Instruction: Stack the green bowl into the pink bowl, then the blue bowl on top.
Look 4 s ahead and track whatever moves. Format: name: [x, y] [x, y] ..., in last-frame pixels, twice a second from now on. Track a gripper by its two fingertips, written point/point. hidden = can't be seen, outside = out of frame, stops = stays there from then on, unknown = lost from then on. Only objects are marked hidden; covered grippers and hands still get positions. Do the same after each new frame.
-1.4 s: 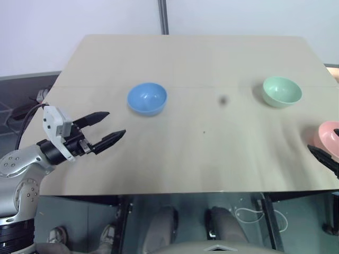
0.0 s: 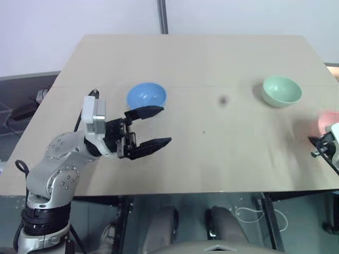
pink bowl: [337, 129] [283, 120] [247, 119] [224, 119] [225, 119] stops
green bowl: [282, 92] [281, 91] [281, 91] [275, 91] [256, 101] [237, 111] [229, 115] stops
blue bowl: [147, 99] [145, 99] [145, 99] [143, 99] [146, 98] [148, 97] [162, 93] [196, 84] [230, 75]
left gripper: [164, 108]/[172, 139] [155, 107]/[168, 131] [151, 107]/[166, 128] [148, 108]/[164, 125] [144, 103]/[162, 119] [140, 98]/[160, 112] [150, 92]/[169, 106] [188, 93]/[201, 104] [227, 93]/[233, 102]
right gripper: [323, 134]/[308, 138] [294, 116]/[279, 121] [278, 98]/[264, 106] [262, 93]/[250, 103] [245, 99]/[234, 113] [228, 105]/[219, 122] [234, 107]/[222, 126] [255, 113]/[238, 129] [276, 118]/[255, 132]

